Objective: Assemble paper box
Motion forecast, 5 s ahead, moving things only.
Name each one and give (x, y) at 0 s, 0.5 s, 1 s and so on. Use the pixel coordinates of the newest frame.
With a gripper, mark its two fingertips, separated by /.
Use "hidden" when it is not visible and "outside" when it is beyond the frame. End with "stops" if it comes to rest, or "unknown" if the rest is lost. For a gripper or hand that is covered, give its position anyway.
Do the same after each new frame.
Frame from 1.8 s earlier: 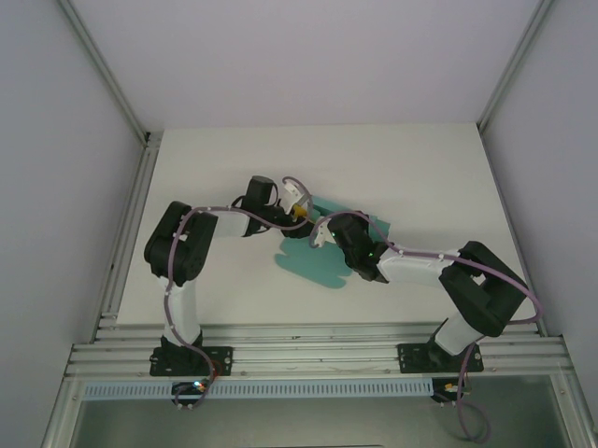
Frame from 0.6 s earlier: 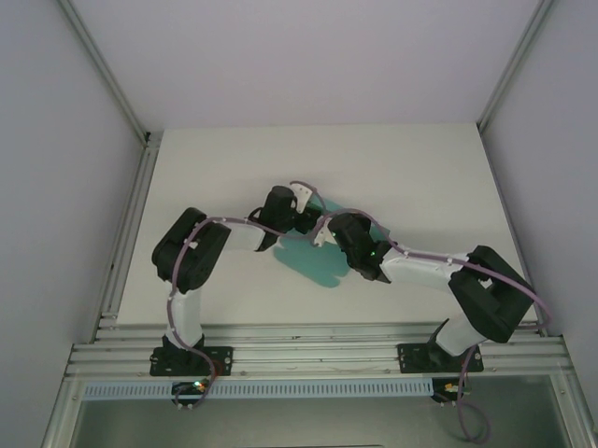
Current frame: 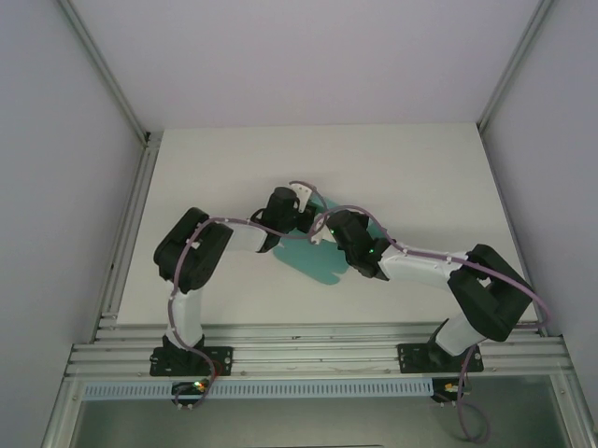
teal paper box: (325, 234) (315, 229) (316, 215) (312, 214) (309, 212) (308, 214) (306, 214) (304, 214) (305, 217) (307, 220) (308, 224)
robot's left gripper: (313, 204)/(314, 205) (301, 202)/(302, 202) (300, 192)/(301, 192) (299, 192)/(300, 192) (297, 188)/(298, 188) (285, 193)/(301, 193) (285, 185)/(300, 187) (291, 185)/(299, 187) (296, 184)/(301, 185) (292, 187)/(293, 187) (292, 198)/(293, 198)
robot's right gripper: (350, 215)/(350, 215) (350, 222)/(361, 200) (359, 199)/(388, 178) (362, 198)/(362, 198) (363, 199)/(363, 199) (363, 197)/(363, 197) (362, 204)/(362, 204) (362, 203)/(362, 203) (361, 205)/(362, 205) (359, 209)/(381, 197) (356, 193)/(386, 181)

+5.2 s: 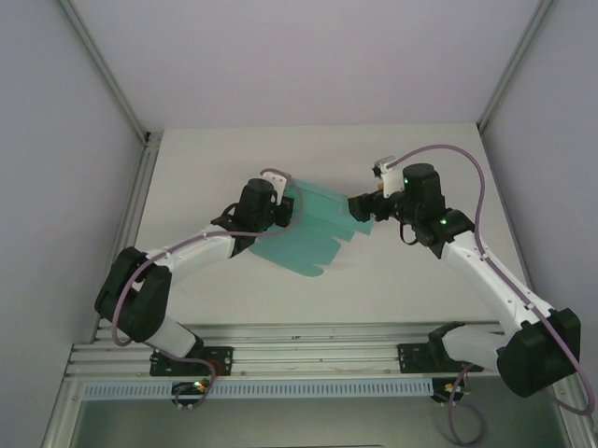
teal paper box: (308, 224) (308, 224) (310, 217) (307, 212) (303, 209) (301, 214) (303, 210) stops
robot's left gripper: (291, 197)/(292, 198) (292, 201)/(294, 201) (294, 200)/(295, 200) (280, 190)/(281, 190) (281, 187)/(282, 187) (286, 190)/(288, 190) (284, 191)/(285, 191) (281, 191)/(283, 191) stops
robot's right gripper: (352, 197)/(380, 185) (337, 202)/(361, 190) (331, 184)/(363, 175) (364, 199)/(400, 193) (353, 213)/(385, 207) (340, 200)/(372, 193) (335, 193)/(370, 188) (353, 192)/(391, 185) (369, 198)/(396, 192) (356, 193)/(365, 191) (348, 187)/(348, 187)

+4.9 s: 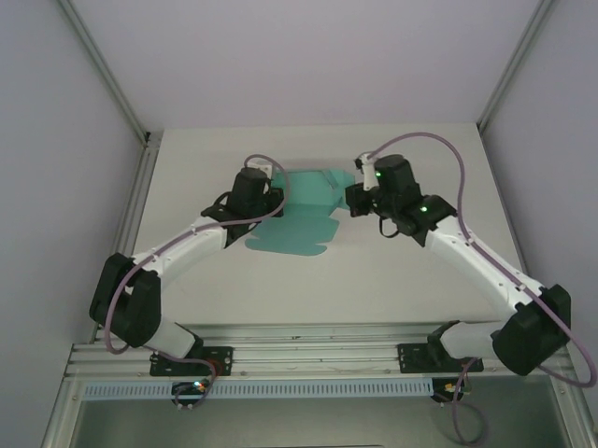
teal paper box: (299, 208) (300, 209) (298, 210) (298, 210) (300, 209) (299, 210) (301, 209) (308, 206) (306, 209) (308, 205) (314, 202)
robot's right gripper: (349, 190)/(350, 189) (327, 190)/(327, 189) (305, 196)/(318, 192) (321, 193)/(355, 180) (366, 193)/(386, 192) (327, 199)/(343, 195) (317, 190)/(336, 185) (320, 188)/(334, 184) (315, 192)/(334, 186) (316, 190)/(332, 184) (333, 180)/(337, 179)

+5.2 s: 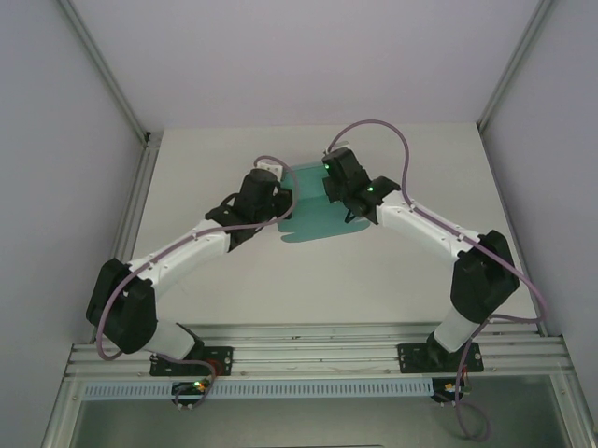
teal paper box: (318, 201) (321, 200) (315, 206) (309, 217) (292, 239) (295, 252) (299, 252) (299, 250) (300, 247) (304, 244) (311, 217)
robot's left gripper: (288, 191)/(290, 191) (289, 192)/(291, 192) (288, 193)/(289, 193) (292, 191)/(293, 192) (290, 205)/(291, 207) (299, 238)/(299, 239) (295, 230)/(297, 239) (300, 221)/(304, 238) (300, 217)/(304, 228) (302, 230)/(303, 230) (296, 167)/(297, 167)
robot's right gripper: (342, 175)/(344, 174) (347, 171)/(349, 170) (341, 180)/(351, 177) (338, 176)/(372, 165) (385, 198)/(423, 199) (395, 209)/(432, 213) (398, 211)/(434, 215) (397, 211)/(434, 216) (396, 214)/(432, 218) (396, 219)/(431, 223) (345, 214)/(374, 216)

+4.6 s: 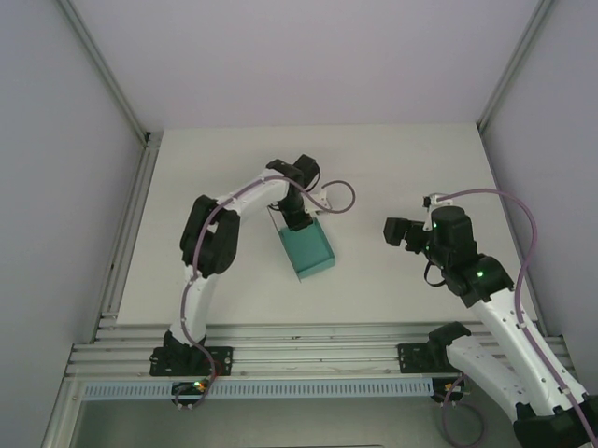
teal paper box: (305, 244) (312, 210) (318, 182) (318, 177) (318, 180) (315, 208) (311, 236) (308, 259) (309, 259) stops
robot's left gripper: (302, 225)/(302, 226) (298, 159)/(298, 159) (293, 152)/(294, 152) (288, 144)/(289, 144) (287, 147)/(287, 147) (282, 156)/(282, 156) (299, 214)/(299, 215) (307, 232)/(310, 243) (306, 193)/(319, 223) (205, 205)/(239, 204) (192, 219)/(224, 211)
robot's right gripper: (394, 220)/(429, 224) (341, 202)/(368, 206) (337, 175)/(350, 178) (349, 166)/(350, 166) (350, 163)/(351, 163) (323, 171)/(355, 172) (363, 187)/(394, 191) (389, 207)/(420, 216) (382, 209)/(414, 211) (319, 223)/(336, 202) (299, 245)/(303, 232)

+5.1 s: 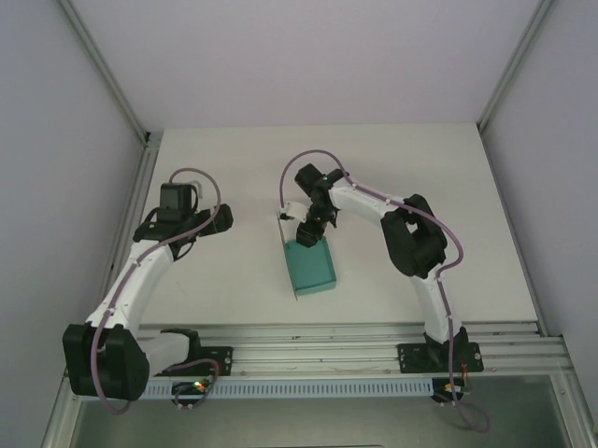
teal paper box: (309, 264) (311, 221) (315, 222) (318, 222) (318, 222) (316, 220) (316, 210) (319, 200) (320, 198) (321, 205) (320, 208)
robot's left gripper: (192, 220)/(225, 212) (187, 216)/(220, 205) (234, 201)/(263, 204) (280, 193)/(295, 210) (283, 199)/(290, 210) (282, 202)/(286, 209) (287, 202)/(287, 202) (297, 182)/(298, 182) (300, 181)/(300, 181) (296, 196)/(300, 196) (272, 207)/(305, 210)
robot's right gripper: (303, 242)/(305, 235) (340, 233)/(340, 233) (336, 232)/(359, 234) (337, 197)/(360, 183) (342, 201)/(353, 193) (343, 202)/(349, 197) (349, 199)/(349, 199) (352, 183)/(352, 183) (350, 182)/(350, 182) (349, 193)/(349, 193) (350, 199)/(350, 199)

